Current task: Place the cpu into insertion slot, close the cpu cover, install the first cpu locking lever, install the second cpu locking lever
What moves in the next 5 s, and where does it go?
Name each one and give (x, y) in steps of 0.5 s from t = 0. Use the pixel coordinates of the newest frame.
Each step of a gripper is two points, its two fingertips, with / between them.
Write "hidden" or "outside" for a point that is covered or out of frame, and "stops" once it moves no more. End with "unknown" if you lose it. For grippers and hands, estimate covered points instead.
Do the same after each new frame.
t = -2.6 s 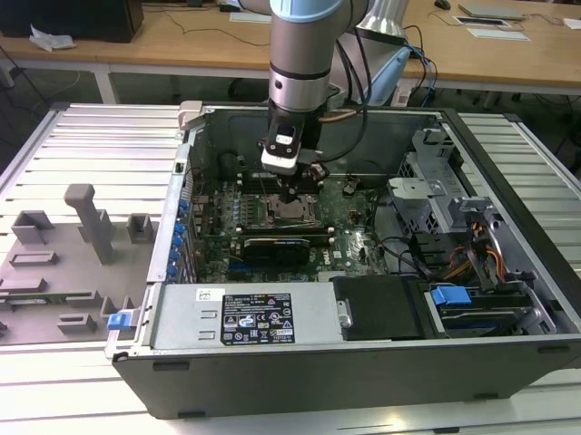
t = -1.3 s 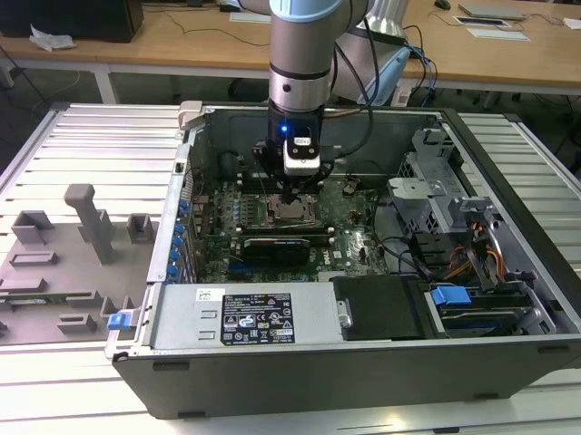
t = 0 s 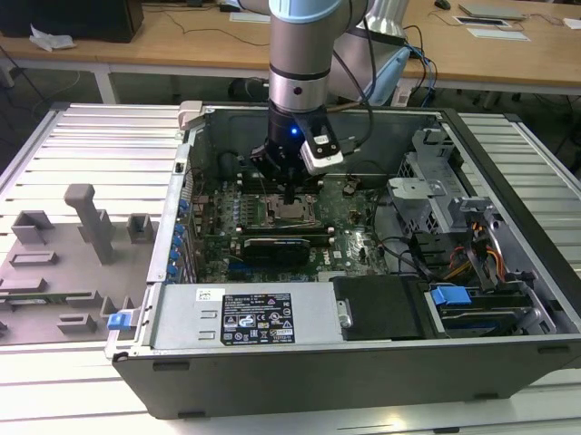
metal CPU locking lever: (304, 210) (303, 211) (302, 211) (301, 212) (299, 213) (295, 215) (292, 217) (291, 219) stops
gripper: (290, 202)/(290, 202) (290, 202)/(290, 202) (292, 202)/(291, 202) (286, 203)/(286, 203) (281, 204)/(281, 204) (276, 207)/(275, 207) (275, 209)/(275, 209) (275, 211)/(274, 211) (277, 211)/(276, 211) (278, 210)/(278, 210) (278, 204)/(278, 204)

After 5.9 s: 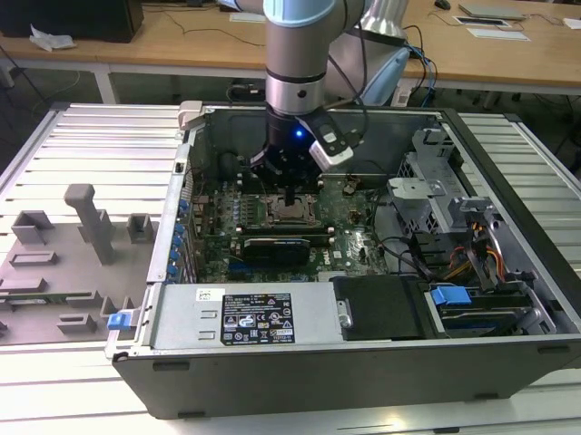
gripper: (293, 203)/(292, 203) (294, 198)/(294, 198) (295, 193)/(294, 193) (295, 193)/(294, 193) (295, 193)/(294, 193) (293, 193)/(293, 193) (291, 193)/(291, 193) (290, 193)/(289, 193) (285, 193)/(284, 193) (280, 193)/(280, 193) (272, 193)/(272, 193)

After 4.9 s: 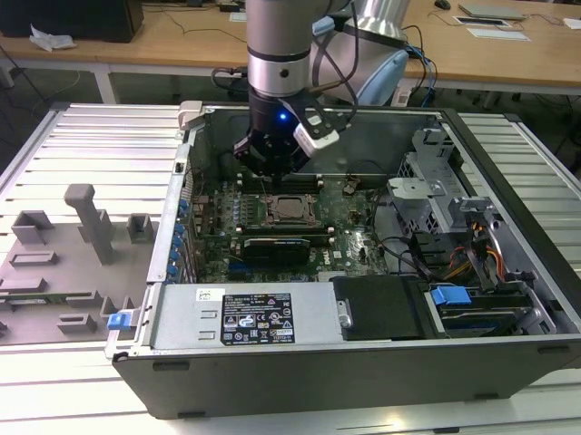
metal CPU locking lever: (262, 185) (262, 185) (262, 185) (262, 185) (262, 185) (262, 185) (262, 185) (262, 185) (263, 184) (270, 185) (285, 188)
gripper: (275, 193)/(274, 193) (269, 192)/(269, 192) (269, 190)/(269, 190) (267, 188)/(266, 188) (258, 187)/(257, 187) (252, 183)/(252, 183) (250, 178)/(250, 178) (250, 172)/(250, 172) (251, 170)/(250, 170) (261, 171)/(260, 171) (272, 172)/(271, 172)

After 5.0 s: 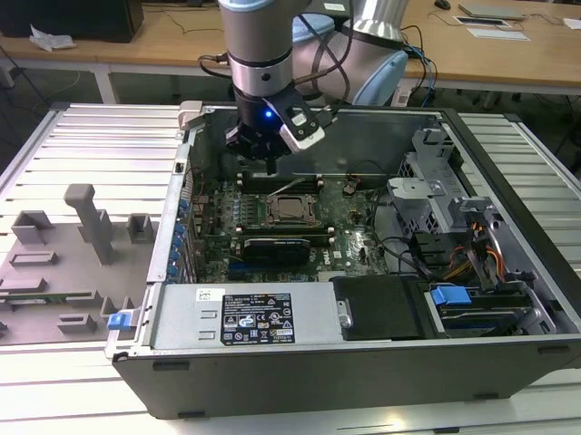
gripper: (272, 172)/(271, 172) (281, 172)/(280, 172) (281, 172)/(281, 172) (285, 173)/(285, 173) (289, 174)/(289, 174) (292, 175)/(292, 176) (293, 179)/(293, 179) (292, 184)/(292, 184) stops

